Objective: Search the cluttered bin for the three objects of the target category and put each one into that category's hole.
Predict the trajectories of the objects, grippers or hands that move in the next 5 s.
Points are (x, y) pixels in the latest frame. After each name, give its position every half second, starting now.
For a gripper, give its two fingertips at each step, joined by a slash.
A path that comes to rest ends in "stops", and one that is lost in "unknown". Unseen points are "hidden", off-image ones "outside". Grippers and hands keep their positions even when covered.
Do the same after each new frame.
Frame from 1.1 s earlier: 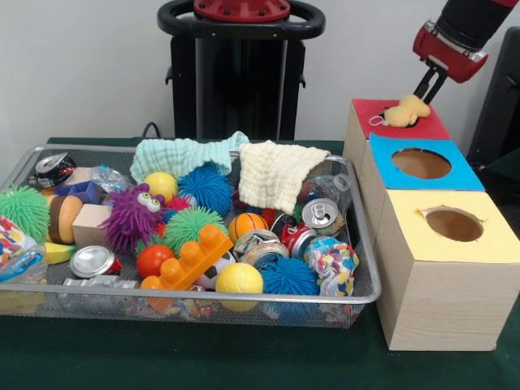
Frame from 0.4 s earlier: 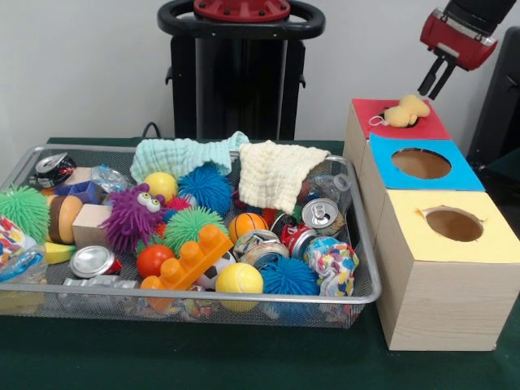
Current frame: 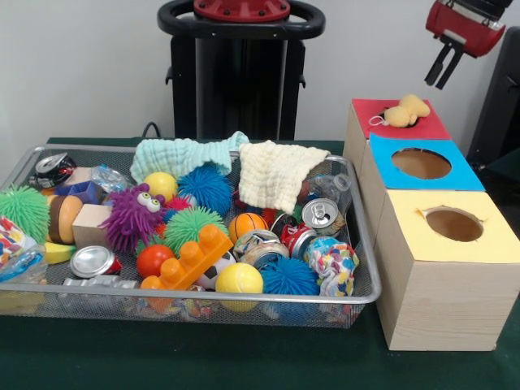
gripper: (427, 81)/(427, 81) (417, 75)/(417, 75) (412, 73)/(412, 73) (412, 74)/(412, 74) (409, 85)/(409, 85) (403, 100)/(403, 100) (398, 109)/(398, 109) (390, 115)/(390, 115) (382, 120)/(382, 120) stops

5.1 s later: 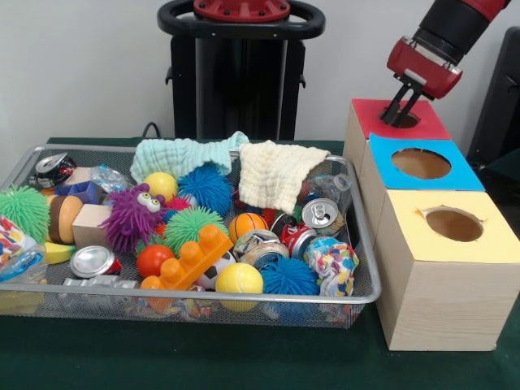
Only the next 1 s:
gripper: (383, 119)/(383, 119) (404, 108)/(404, 108) (419, 98)/(419, 98)

